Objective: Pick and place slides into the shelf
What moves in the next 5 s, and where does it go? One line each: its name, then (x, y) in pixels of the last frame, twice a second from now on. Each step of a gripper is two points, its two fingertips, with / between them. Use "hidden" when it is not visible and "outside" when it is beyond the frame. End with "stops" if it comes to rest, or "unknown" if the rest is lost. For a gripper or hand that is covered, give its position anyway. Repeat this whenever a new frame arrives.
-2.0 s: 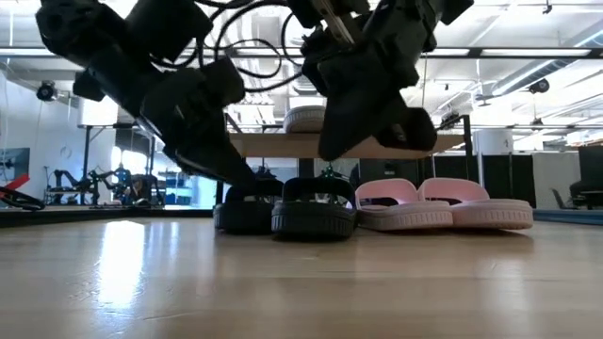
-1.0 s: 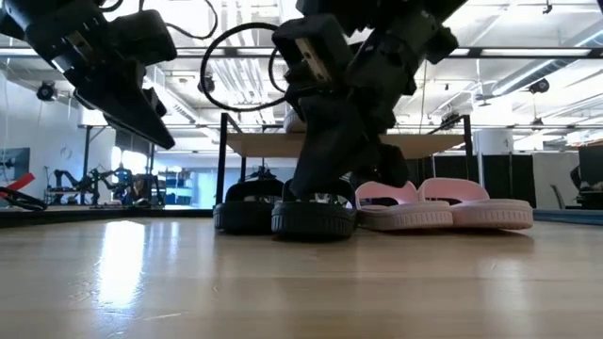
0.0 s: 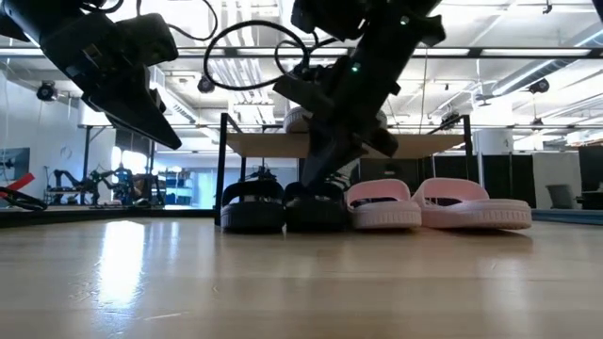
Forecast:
robot's left gripper: (178, 139)/(176, 136) (183, 151)/(180, 147) (216, 140)/(214, 136) (222, 159)/(220, 155) (260, 194)/(260, 191) (260, 212)/(262, 212) (291, 177)/(293, 175) (323, 188)/(324, 186) (337, 223)/(340, 225) (331, 205)/(334, 207) (271, 184)/(271, 186)
robot's right gripper: (309, 184)/(309, 184) (316, 188)/(316, 188) (319, 103)/(319, 103) (358, 92)/(358, 92) (397, 76)/(397, 76) (431, 86)/(431, 86) (443, 97)/(443, 97) stops

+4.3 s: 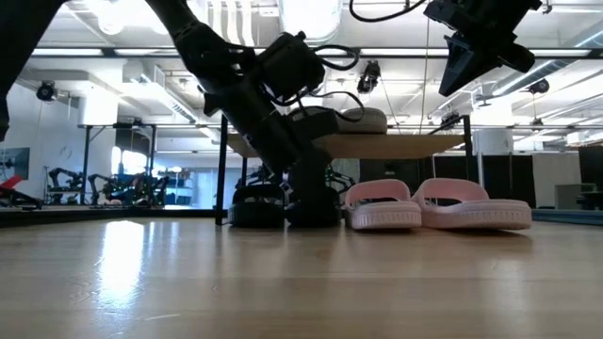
pink slide sandal: (471, 205) (471, 205) (471, 205) (471, 205) (471, 205) (471, 205) (462, 205) (444, 204) (436, 204) stops
robot's left gripper: (330, 212)/(333, 214) (317, 170)/(318, 171) (251, 205)/(252, 208) (253, 215)/(255, 219) (290, 167)/(291, 166) (281, 161)/(282, 156) stops
robot's right gripper: (443, 95)/(443, 95) (443, 95)/(443, 95) (440, 94)/(440, 94) (439, 96)/(439, 96) (479, 120)/(479, 120) (521, 168)/(522, 168) (539, 218)/(539, 218) (480, 216)/(480, 216) (461, 186)/(461, 186) (411, 214)/(411, 214) (390, 203)/(390, 203)

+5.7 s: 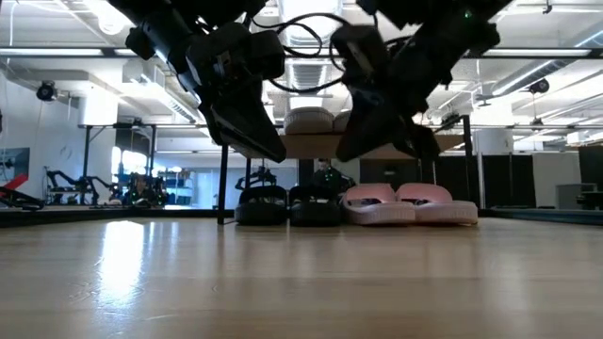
robot's left gripper: (282, 157)/(283, 152) (287, 148)/(287, 144) (288, 147)/(289, 142) (288, 147)/(290, 141) (288, 148)/(289, 142) (286, 151)/(288, 145) stops
robot's right gripper: (341, 161)/(341, 161) (357, 87)/(357, 87) (425, 129)/(425, 129) (451, 173)/(451, 173) (413, 199)/(413, 199) (381, 212)/(381, 212) (374, 205)/(374, 205) (377, 203)/(377, 203) (391, 219)/(391, 219) (388, 216)/(388, 216) (427, 195)/(427, 195)

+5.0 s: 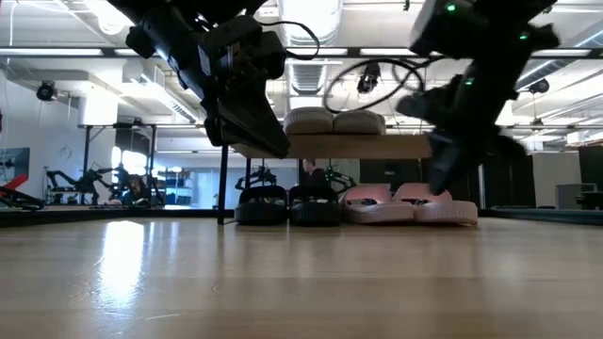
robot's left gripper: (285, 152)/(287, 147) (286, 153)/(288, 148) (286, 153)/(288, 148) (291, 151)/(294, 145) (305, 118)/(309, 111) (304, 119)/(308, 112) (301, 122)/(305, 116) (309, 87)/(312, 79) (279, 39)/(280, 30) (220, 5)/outside (205, 39)/(204, 30)
robot's right gripper: (427, 195)/(427, 195) (483, 215)/(483, 215) (462, 208)/(462, 208) (423, 172)/(423, 172) (425, 170)/(425, 171) (401, 212)/(401, 212) (384, 204)/(384, 204) (372, 97)/(372, 97) (419, 1)/(419, 1) (471, 55)/(471, 55) (477, 36)/(477, 36)

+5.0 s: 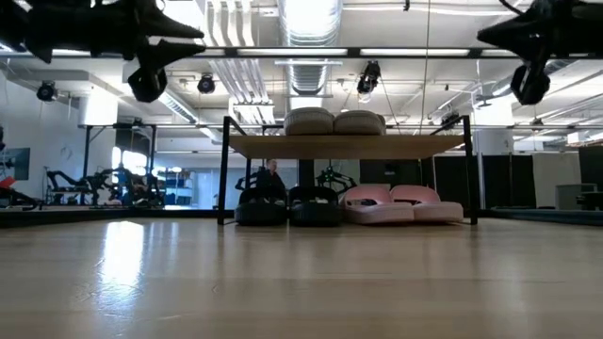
robot's left gripper: (205, 39)/(204, 30) (185, 66)/(184, 58) (165, 79)/(163, 71) (158, 97)/(156, 88) (160, 112)/(159, 106) (161, 122)/(159, 116) stops
robot's right gripper: (477, 36)/(477, 36) (472, 83)/(472, 83) (474, 66)/(474, 67) (472, 60)/(472, 60) (473, 56)/(473, 56) (493, 40)/(493, 40) stops

